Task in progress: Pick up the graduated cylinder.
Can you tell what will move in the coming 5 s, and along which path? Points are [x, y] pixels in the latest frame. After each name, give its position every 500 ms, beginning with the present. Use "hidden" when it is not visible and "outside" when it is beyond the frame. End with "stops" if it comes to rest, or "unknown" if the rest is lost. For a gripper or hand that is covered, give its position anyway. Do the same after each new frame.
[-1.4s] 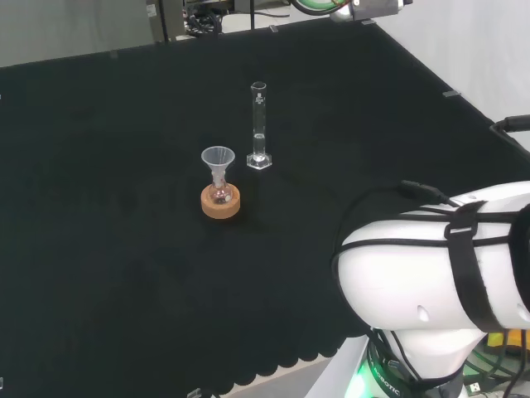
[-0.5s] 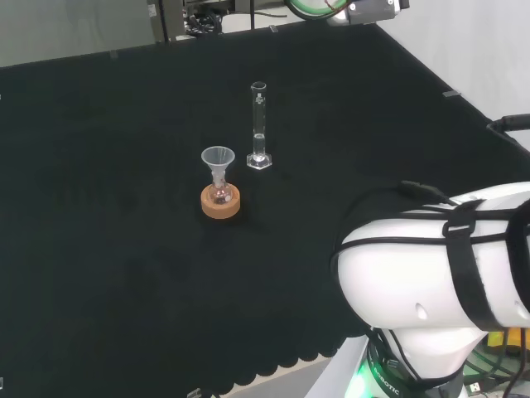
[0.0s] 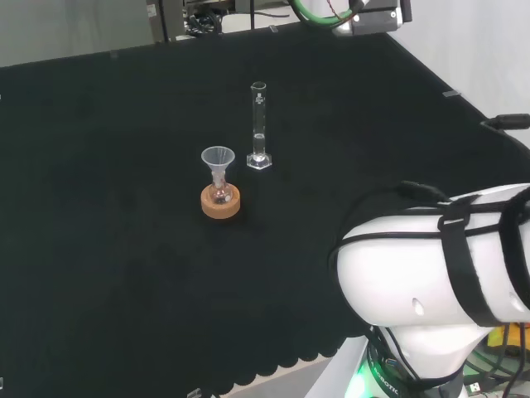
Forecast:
robot's hand: outside outside outside [298, 8] outside outside [298, 53] [294, 72] [291, 88] [282, 100] [272, 107]

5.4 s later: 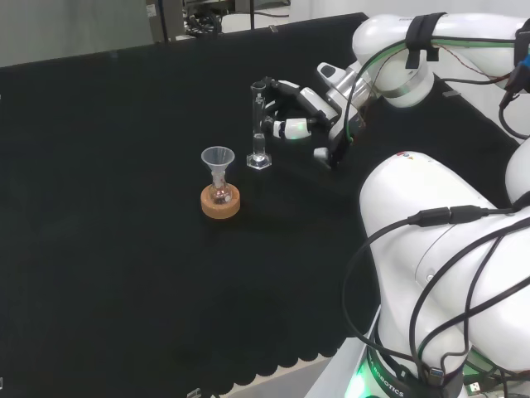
robot's hand: [265, 112] [260, 113] [256, 118] [255, 120] [256, 120] [256, 120] [253, 121] stops

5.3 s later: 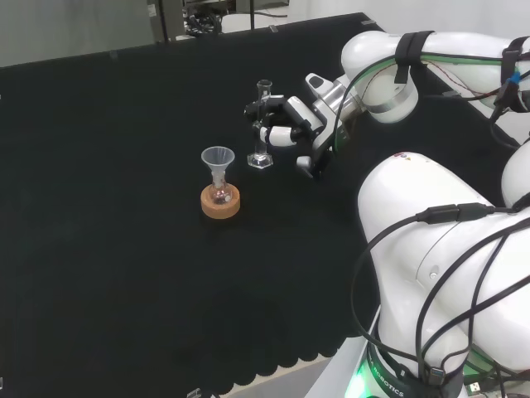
glass graduated cylinder: [262, 126] [261, 127] [260, 127] [259, 128] [258, 129] [258, 129] [259, 127] [261, 125] [262, 123] [268, 115] [273, 112]
robot's hand: [251, 123] [252, 126] [252, 126] [254, 124] [251, 124] [249, 120] [249, 120] [249, 119] [253, 123] [257, 110] [263, 109]

